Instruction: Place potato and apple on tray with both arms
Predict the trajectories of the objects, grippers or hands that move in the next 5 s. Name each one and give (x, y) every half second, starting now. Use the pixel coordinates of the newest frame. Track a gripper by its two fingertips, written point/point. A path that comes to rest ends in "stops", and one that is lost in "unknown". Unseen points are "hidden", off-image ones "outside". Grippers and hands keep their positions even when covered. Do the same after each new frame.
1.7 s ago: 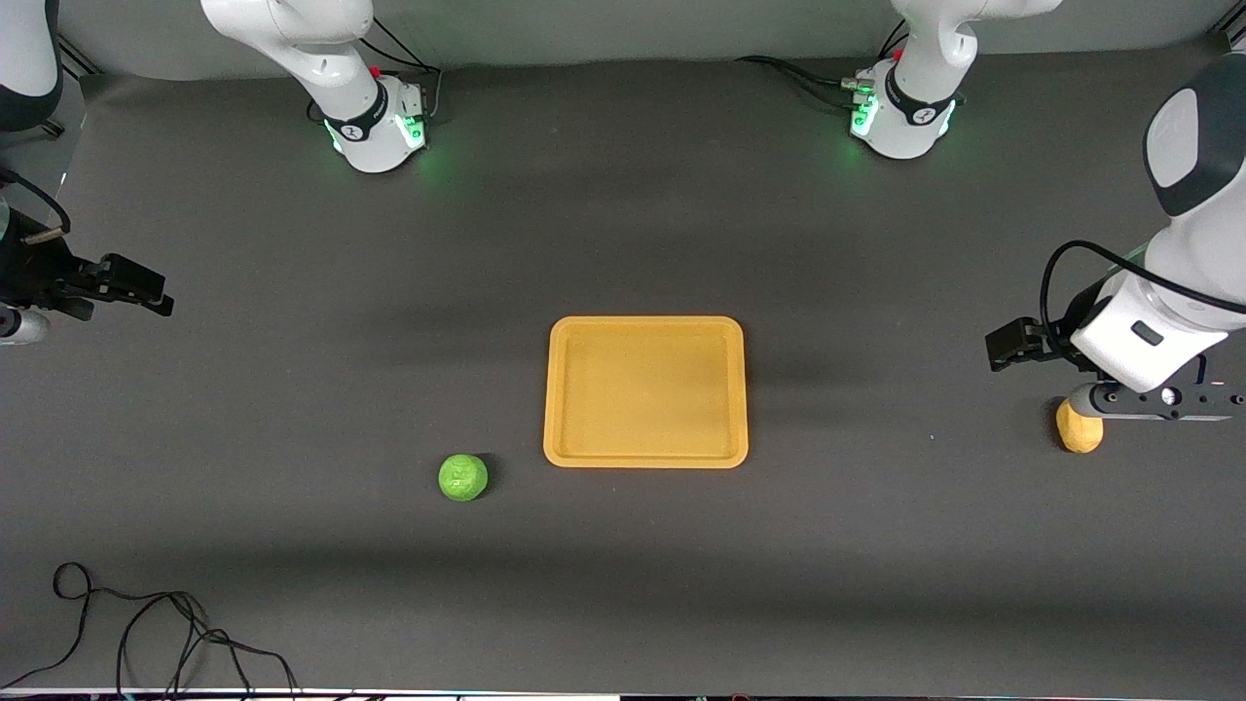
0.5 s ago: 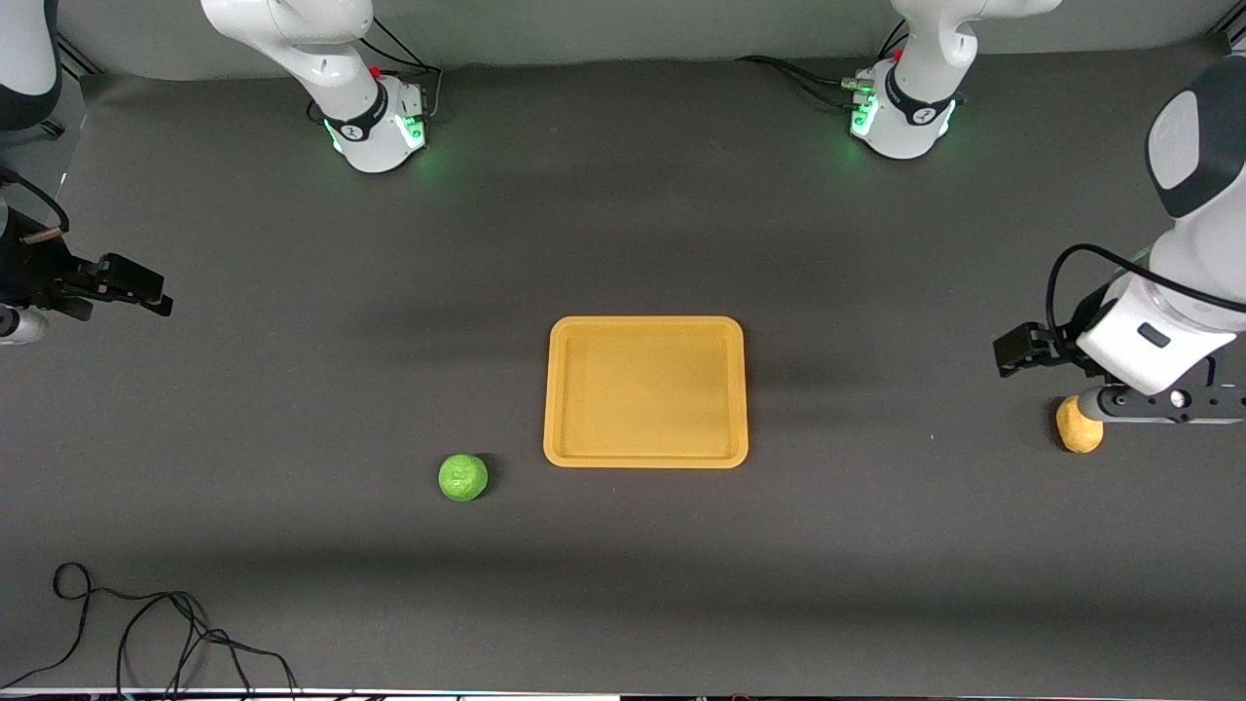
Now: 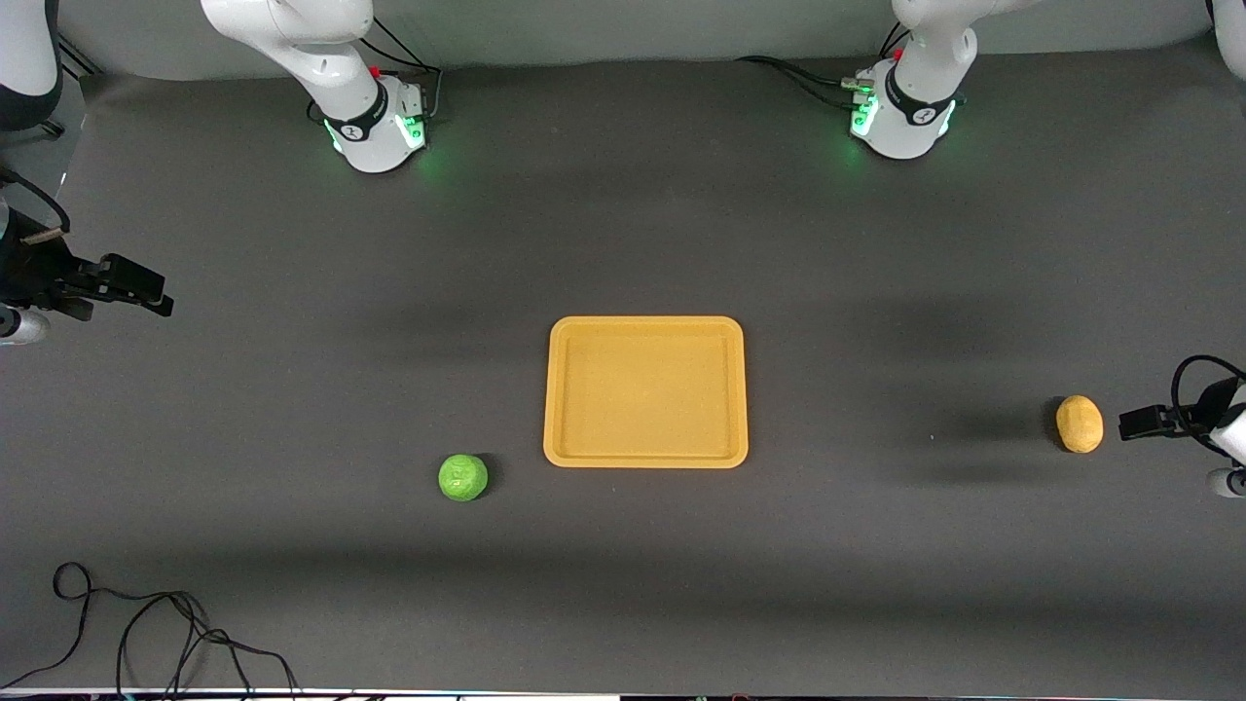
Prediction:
yellow potato: (1079, 423) (1079, 423) (1079, 423) (1078, 422) (1029, 418) (841, 401) hidden hidden hidden hidden (703, 395)
robot's left gripper: (1126, 433)/(1200, 433) (1084, 427)/(1145, 433) (1053, 420)/(1105, 431) (1064, 422)/(1097, 431) (1029, 420)/(1066, 430) (773, 395)/(809, 398) (699, 394)/(731, 399) (687, 387)/(718, 392) (695, 388)/(748, 394) (861, 361)/(936, 364) (1004, 372)/(1083, 381)
robot's right gripper: (93, 313)/(167, 309) (95, 314)/(169, 311) (97, 315)/(170, 311) (97, 316)/(171, 312) (98, 316)/(171, 312) (98, 316)/(171, 312) (174, 325)/(249, 314) (331, 354)/(402, 346) (375, 433)/(439, 428) (423, 479)/(477, 475) (432, 484)/(482, 481)

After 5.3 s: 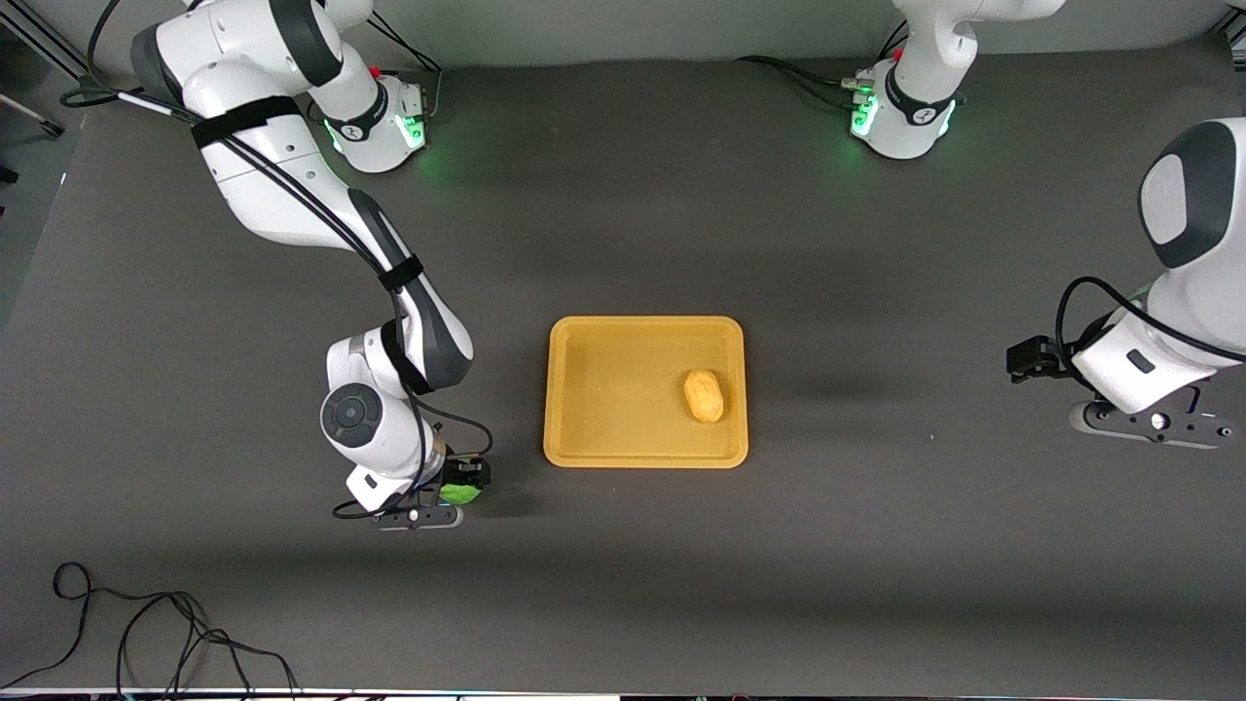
green apple: (460, 479) (423, 458) (423, 382) (544, 381) (646, 383) (630, 404) stops
robot's left gripper: (1017, 376)/(1095, 385) (1040, 382)/(1120, 397) (1067, 381)/(1149, 395) (1055, 381)/(1136, 393) (1056, 382)/(1136, 392) (1057, 383)/(1138, 392) (1059, 384)/(1141, 393) (1058, 384)/(1140, 393) (1053, 385)/(1135, 395) (1038, 387)/(1119, 394) (1054, 388)/(1138, 393)
robot's right gripper: (438, 487)/(476, 485) (394, 463)/(439, 460) (406, 382)/(457, 379) (597, 325)/(645, 327) (620, 386)/(660, 389) (612, 406)/(651, 409) (602, 409)/(653, 414) (569, 362)/(633, 371) (413, 291)/(491, 296) (176, 294)/(255, 290) (95, 310)/(172, 305)

